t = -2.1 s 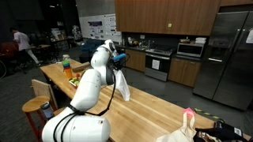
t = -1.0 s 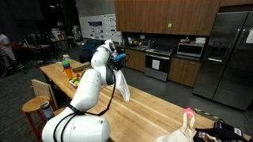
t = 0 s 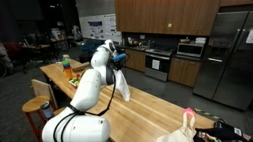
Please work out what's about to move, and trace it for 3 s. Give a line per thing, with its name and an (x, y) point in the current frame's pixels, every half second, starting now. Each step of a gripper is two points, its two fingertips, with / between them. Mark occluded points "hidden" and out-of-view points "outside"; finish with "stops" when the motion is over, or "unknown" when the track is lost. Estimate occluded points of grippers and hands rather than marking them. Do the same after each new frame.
white cloth: (121, 85) (121, 85) (121, 85) (121, 89) (120, 92) stops
gripper: (121, 73)/(120, 73) (121, 73)/(120, 73) (121, 73)/(120, 73) (122, 73)/(121, 73) (123, 72)/(120, 74) (124, 72)/(120, 74) (127, 63)/(119, 67)

